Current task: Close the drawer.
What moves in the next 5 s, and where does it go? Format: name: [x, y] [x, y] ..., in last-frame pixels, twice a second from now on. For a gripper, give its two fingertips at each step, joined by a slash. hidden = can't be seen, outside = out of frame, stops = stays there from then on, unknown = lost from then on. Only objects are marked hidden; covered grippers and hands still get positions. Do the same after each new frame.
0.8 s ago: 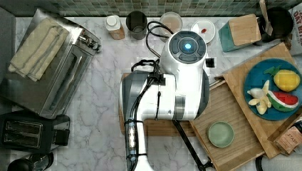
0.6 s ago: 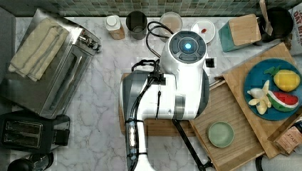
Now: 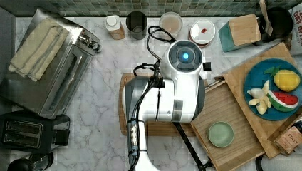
wooden drawer with black handle: [220, 127] [220, 127] [220, 127] [220, 127] [220, 127] [220, 127] [220, 127] [221, 127] [221, 127] [223, 126] [229, 123]
small green bowl: [221, 134] [221, 134] [221, 134] [221, 134] [221, 134] [221, 134] [221, 134] [222, 134] [222, 134] [224, 133] [230, 130]
gripper: [170, 81]/[166, 78] [164, 93]/[161, 90] [153, 106]/[149, 105] [152, 109]/[148, 110] [155, 116]/[151, 117] [165, 131]/[162, 133] [173, 131]/[170, 133] [181, 135]/[177, 136] [179, 138]/[176, 140] [185, 141]/[181, 143] [190, 139]/[187, 141]

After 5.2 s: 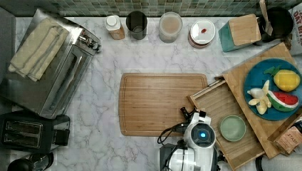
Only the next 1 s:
wooden drawer with black handle: [231, 121] [237, 118] [243, 115]
small green bowl: [233, 128] [239, 124] [244, 121]
gripper: [194, 139]/[191, 141] [203, 144]/[200, 146] [210, 141]/[207, 142]

